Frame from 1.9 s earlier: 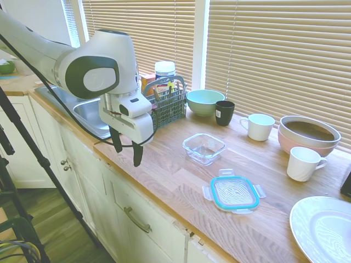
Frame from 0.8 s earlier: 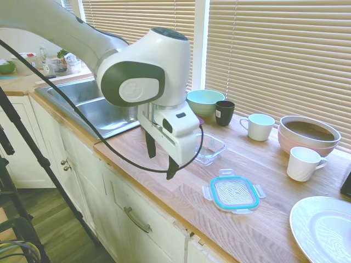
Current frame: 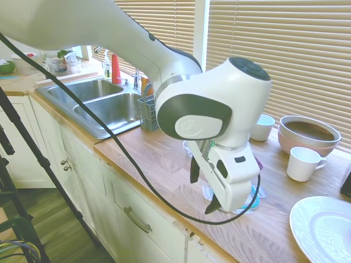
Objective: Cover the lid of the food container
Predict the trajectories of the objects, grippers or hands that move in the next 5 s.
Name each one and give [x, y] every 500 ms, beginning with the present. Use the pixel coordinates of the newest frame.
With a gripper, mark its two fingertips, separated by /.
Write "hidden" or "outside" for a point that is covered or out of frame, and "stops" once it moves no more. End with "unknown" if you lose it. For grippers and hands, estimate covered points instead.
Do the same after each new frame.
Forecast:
clear lid with teal rim: [234, 192] [234, 192] [234, 192] [234, 192] [234, 192] [234, 191] [232, 190] [230, 189] [228, 186] [227, 176] [230, 162]
gripper: [206, 203]/[192, 178] [219, 222]/[206, 193] [240, 219]/[226, 191] [237, 212]/[225, 185] [237, 212]/[225, 185] [241, 212]/[231, 192] [241, 207]/[237, 198] [239, 201]/[238, 200] [242, 193]/[242, 193] [239, 171]/[239, 171] [236, 151]/[236, 151]

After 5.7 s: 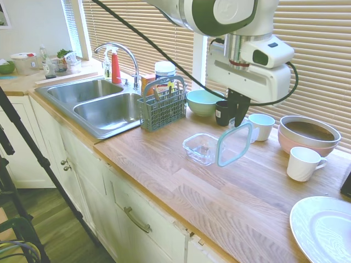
clear lid with teal rim: [235, 144] [237, 140] [237, 139] [230, 138] [225, 137] [221, 136] [216, 135] [214, 136] [212, 138] [210, 140] [211, 142]
gripper: [234, 121]/[234, 121] [236, 116]/[236, 116] [236, 115]/[236, 115] [230, 111]/[230, 111] [224, 114]/[224, 114] [219, 112]/[219, 112] [211, 110]/[211, 110] [201, 116]/[201, 116] [196, 120]/[196, 120] [193, 122]/[193, 122] [193, 128]/[193, 128]

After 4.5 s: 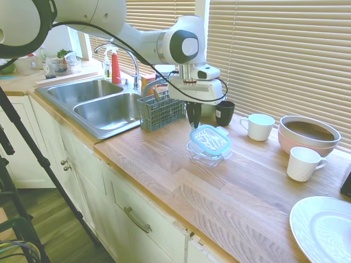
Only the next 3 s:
clear lid with teal rim: [210, 140] [211, 142] [212, 144] [213, 145] stops
glass food container: [207, 150] [210, 151] [211, 151] [213, 151] [216, 152] stops
gripper: [194, 122]/[194, 122] [193, 128]/[193, 128] [193, 131]/[193, 131] [195, 131]/[195, 131] [197, 131]/[195, 130] [202, 128]/[193, 125] [200, 127]/[183, 122]

